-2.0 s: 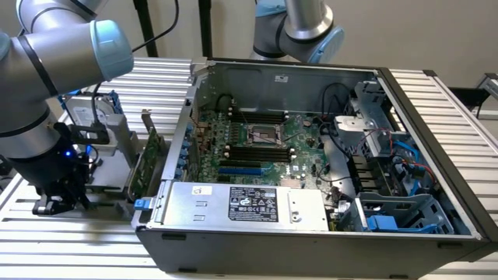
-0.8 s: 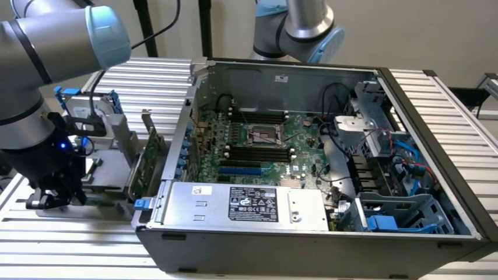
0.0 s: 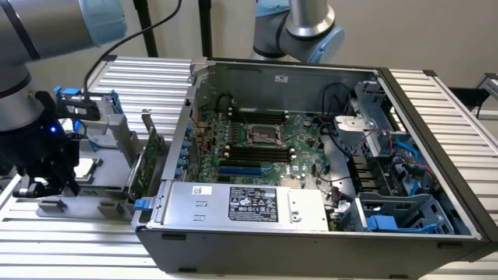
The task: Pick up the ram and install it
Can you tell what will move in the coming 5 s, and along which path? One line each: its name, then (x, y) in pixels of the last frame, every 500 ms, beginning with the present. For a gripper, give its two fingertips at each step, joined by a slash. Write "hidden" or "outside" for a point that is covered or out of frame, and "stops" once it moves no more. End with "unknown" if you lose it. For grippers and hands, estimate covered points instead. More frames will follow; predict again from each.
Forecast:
green RAM stick: (68, 191) (62, 184) (61, 177) (65, 169) (68, 160) (72, 150) (76, 138) (83, 128) (93, 119) (111, 114) (130, 113)
gripper: (73, 192)/(72, 194) (69, 185)/(68, 187) (67, 177)/(66, 179) (69, 169)/(68, 170) (73, 160)/(72, 161) (78, 150)/(77, 152) (84, 139)/(83, 141) (93, 127)/(92, 129) (106, 117)/(105, 119) (123, 113)/(122, 115) (141, 113)/(140, 115)

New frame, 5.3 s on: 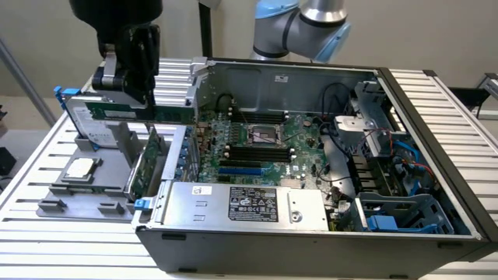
green RAM stick: (141, 113) (159, 110) (177, 107) (191, 103) (205, 99) (218, 95) (230, 91) (240, 88) (252, 87) (263, 88) (272, 91)
gripper: (151, 113)/(151, 115) (168, 111)/(168, 113) (185, 108)/(184, 109) (199, 104)/(199, 106) (213, 100)/(212, 101) (224, 95)/(224, 97) (235, 91)/(235, 93) (246, 88)/(246, 90) (256, 87)/(256, 88) (268, 88)/(268, 90) (275, 92)/(276, 93)

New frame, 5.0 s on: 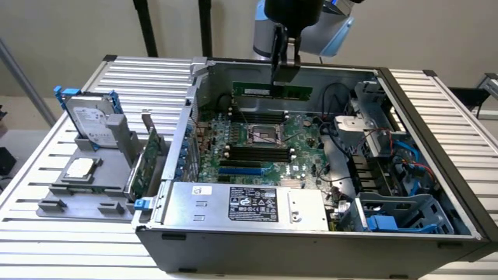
green RAM stick: (272, 91) (272, 92) (272, 92) (272, 92) (272, 93) (271, 97) (270, 101) (269, 105) (268, 109) (267, 112) (266, 116)
gripper: (275, 92)/(276, 93) (276, 92)/(276, 93) (276, 92)/(276, 93) (276, 92)/(276, 93) (275, 94)/(275, 95) (273, 98)/(274, 99) (272, 102)/(272, 103) (271, 106)/(271, 107) (271, 110)/(271, 111) (270, 113)/(270, 115) (269, 117)/(269, 118)

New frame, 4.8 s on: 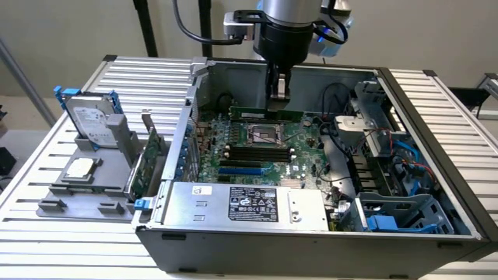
green RAM stick: (266, 114) (266, 118) (266, 122) (265, 125) (265, 128) (265, 132) (265, 135) (265, 139) (264, 142) (264, 145) (263, 148)
gripper: (270, 116)/(270, 117) (269, 119)/(269, 120) (268, 123)/(269, 124) (269, 126)/(269, 127) (269, 130)/(269, 131) (268, 133)/(269, 134) (268, 136)/(268, 137) (268, 139)/(268, 141) (267, 142)/(268, 144) (267, 145)/(267, 147) (267, 148)/(267, 149)

